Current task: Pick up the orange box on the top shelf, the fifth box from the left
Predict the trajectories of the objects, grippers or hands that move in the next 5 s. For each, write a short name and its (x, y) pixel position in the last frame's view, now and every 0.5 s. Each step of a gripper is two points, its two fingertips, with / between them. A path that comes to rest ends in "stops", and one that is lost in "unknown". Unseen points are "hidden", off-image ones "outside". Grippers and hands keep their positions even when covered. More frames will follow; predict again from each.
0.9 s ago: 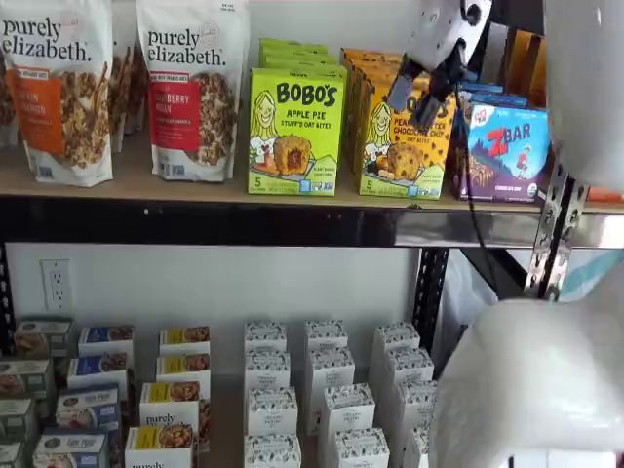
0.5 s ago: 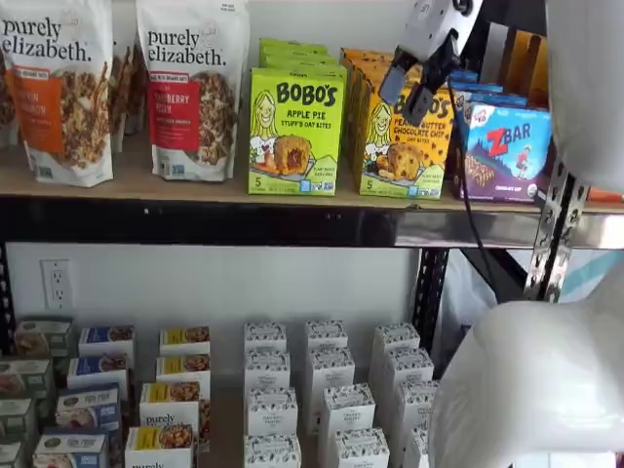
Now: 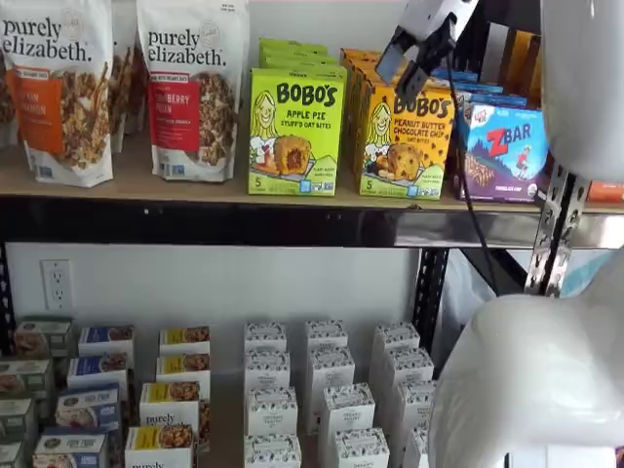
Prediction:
robot gripper: (383, 78)/(404, 99) (386, 50)/(397, 84) (393, 55)/(403, 92) (398, 60)/(408, 99) (398, 71)/(412, 105) (394, 73)/(410, 103) (394, 81)/(410, 112) (394, 90)/(409, 123) (393, 98)/(405, 131) (392, 102)/(403, 135) (391, 103)/(401, 137)

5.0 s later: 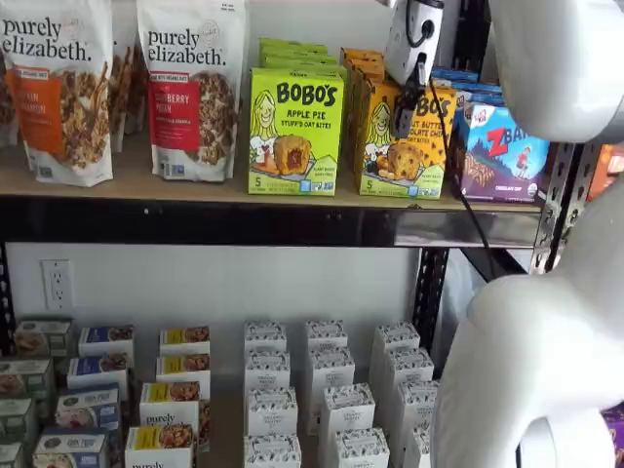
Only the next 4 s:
robot gripper: (391, 103)/(401, 137) (390, 103)/(399, 136) (391, 107)/(398, 135) (392, 112)/(397, 134) (393, 113)/(398, 133) (395, 113)/(399, 132) (396, 112)/(400, 130) (396, 106)/(400, 125) (398, 101)/(402, 120)

